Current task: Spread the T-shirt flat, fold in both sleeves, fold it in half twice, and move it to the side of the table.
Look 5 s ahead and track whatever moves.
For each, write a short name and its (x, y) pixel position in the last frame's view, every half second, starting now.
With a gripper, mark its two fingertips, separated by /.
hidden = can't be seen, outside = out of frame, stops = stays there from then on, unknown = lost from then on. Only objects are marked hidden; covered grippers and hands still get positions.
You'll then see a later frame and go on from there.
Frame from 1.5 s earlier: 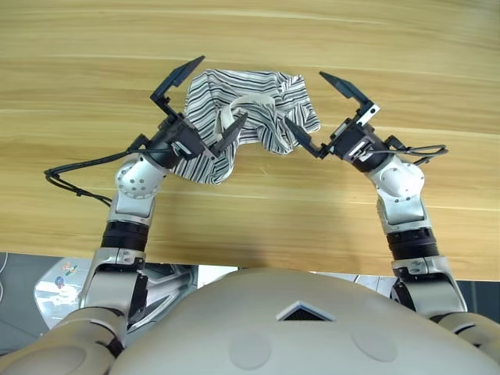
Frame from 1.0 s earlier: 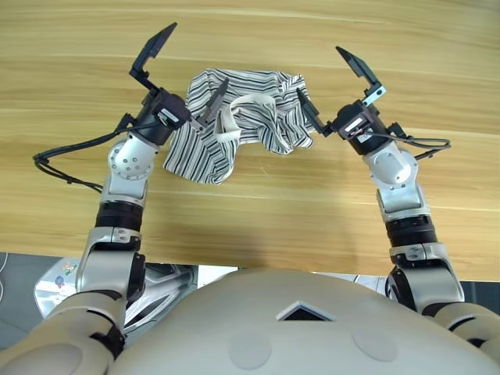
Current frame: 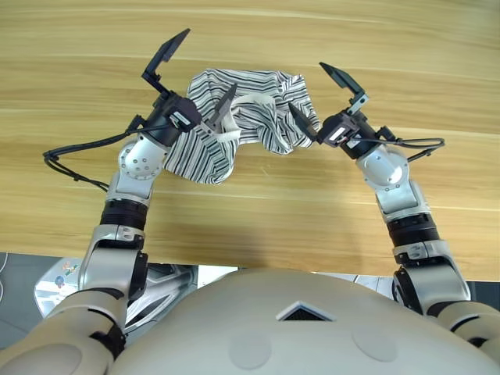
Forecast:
left gripper: (190, 29)/(237, 84) (185, 36)/(229, 96) (179, 43)/(222, 109) (174, 51)/(215, 121) (234, 106)/(244, 161) (246, 113)/(252, 170) (232, 111)/(237, 166) (222, 125)/(220, 168) (221, 140)/(209, 178) (218, 135)/(207, 174) (216, 130)/(205, 170)
right gripper: (320, 63)/(288, 102) (318, 74)/(292, 112) (317, 85)/(296, 121) (316, 97)/(300, 130) (315, 97)/(298, 130) (315, 97)/(298, 129) (315, 97)/(299, 129) (318, 97)/(302, 130) (333, 99)/(319, 132) (314, 105)/(307, 138) (294, 111)/(295, 144)

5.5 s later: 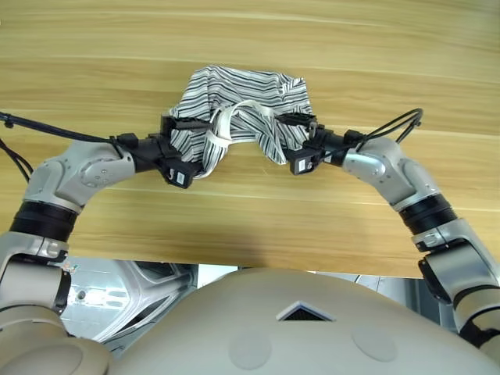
black-and-white striped T-shirt: (241, 115) (245, 112) (247, 111) (246, 114) (246, 115) (246, 116) (246, 116) (246, 116) (246, 116) (249, 107) (264, 63)
left gripper: (213, 125)/(203, 166) (178, 97)/(177, 141) (166, 89)/(171, 137) (172, 95)/(178, 147) (194, 115)/(197, 164) (220, 139)/(218, 183) (206, 141)/(199, 182) (209, 145)/(205, 170) (204, 151)/(200, 161) (197, 135)/(195, 139) (171, 38)/(170, 40)
right gripper: (275, 117)/(283, 150) (321, 106)/(317, 141) (332, 102)/(321, 141) (319, 103)/(305, 147) (303, 123)/(294, 162) (285, 147)/(284, 180) (288, 142)/(285, 177) (291, 141)/(287, 175) (291, 146)/(288, 173) (306, 137)/(306, 146) (378, 39)/(376, 42)

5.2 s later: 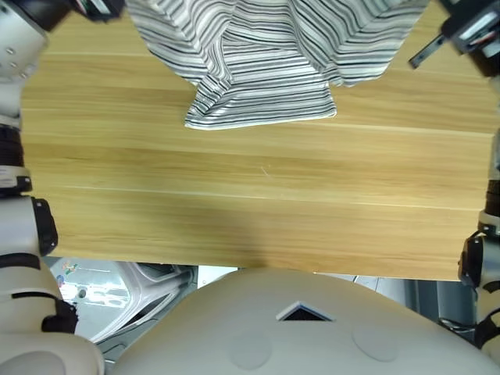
black-and-white striped T-shirt: (270, 45) (285, 53) (275, 121) (276, 105) (278, 89) (277, 93) (270, 174) (271, 96) (274, 36) (267, 81) (257, 130)
left gripper: (160, 0)/(160, 0) outside (150, 39)/(142, 53) (178, 72)/(173, 83) (206, 105)/(203, 112) (216, 132)/(214, 138) (153, 138)/(148, 148) outside (218, 76)/(217, 80) (206, 119)/(205, 124) (193, 179)/(191, 187)
right gripper: (406, 0)/(405, 0) outside (445, 75)/(448, 87) (419, 74)/(421, 85) (393, 74)/(395, 82) (384, 75)/(386, 82) (442, 80)/(447, 92) outside (359, 61)/(360, 66) (344, 119)/(345, 124) (324, 198)/(326, 204)

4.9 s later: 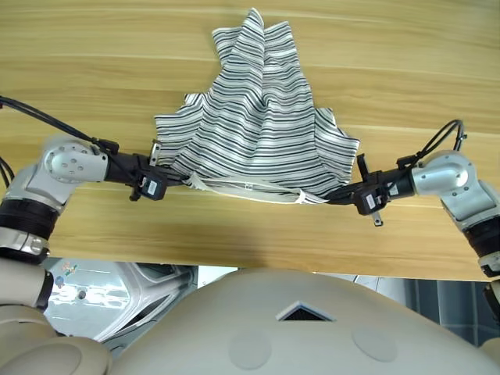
black-and-white striped T-shirt: (257, 130) (259, 133) (259, 133) (260, 133) (263, 135) (278, 134) (285, 133) (270, 142) (261, 147) (257, 147) (253, 147)
left gripper: (190, 177)/(188, 182) (205, 184)/(201, 207) (191, 33)/(196, 51) (221, 113)/(220, 117) (229, 133)/(228, 137) (230, 140)/(229, 144) (228, 141)/(226, 145) (219, 152)/(217, 156) (211, 147)/(209, 151) (208, 128)/(206, 132) (205, 109)/(204, 112)
right gripper: (324, 197)/(325, 202) (324, 202)/(328, 214) (318, 84)/(319, 87) (291, 41)/(291, 45) (285, 94)/(286, 98) (310, 83)/(310, 87) (312, 84)/(312, 88) (300, 138)/(301, 141) (301, 169)/(302, 172) (296, 173)/(297, 176) (292, 177)/(292, 180)

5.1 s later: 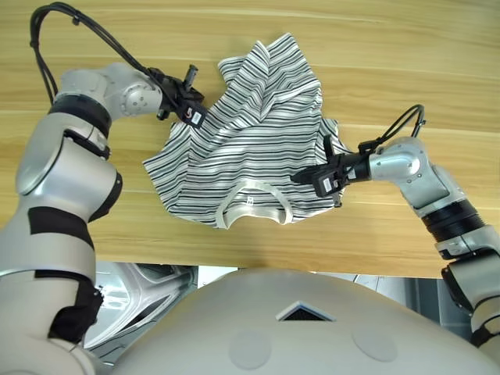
black-and-white striped T-shirt: (252, 147) (252, 147) (248, 144) (240, 137) (240, 137) (238, 137) (228, 139) (218, 141) (218, 142) (219, 142) (241, 130)
left gripper: (205, 105)/(203, 109) (216, 104)/(215, 109) (204, 106)/(202, 110) (162, 104)/(161, 108) (152, 74)/(151, 79) (209, 65)/(208, 69) (175, 88)/(173, 92) (140, 111)/(139, 115) (143, 87)/(142, 91) (157, 43)/(159, 46) (185, 41)/(188, 45)
right gripper: (291, 177)/(291, 180) (289, 176)/(290, 180) (288, 176)/(289, 179) (288, 174)/(289, 177) (287, 171)/(287, 174) (282, 172)/(283, 175) (279, 173)/(279, 177) (275, 175)/(276, 178) (266, 196)/(266, 199) (252, 139)/(252, 143) (282, 84)/(281, 88)

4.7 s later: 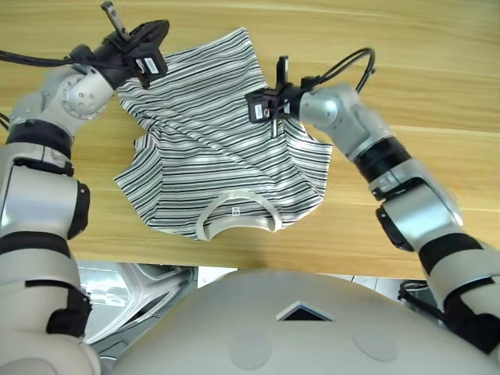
black-and-white striped T-shirt: (219, 142) (256, 122) (257, 126) (259, 127) (264, 135) (268, 140) stops
left gripper: (166, 20)/(170, 24) (198, 55)/(201, 59) (196, 62)/(200, 67) (191, 66)/(194, 71) (187, 74)/(189, 81) (166, 75)/(174, 93) (121, 67)/(144, 110) (160, 129)/(159, 160) (166, 155)/(161, 169) (159, 169)/(158, 172) (159, 167)/(158, 171)
right gripper: (245, 95)/(246, 99) (306, 76)/(305, 80) (302, 96)/(301, 99) (323, 127)/(322, 130) (330, 135)/(330, 139) (334, 134)/(332, 142) (334, 117)/(327, 135) (336, 117)/(325, 142) (334, 119)/(322, 145) (331, 119)/(320, 146) (330, 120)/(319, 147)

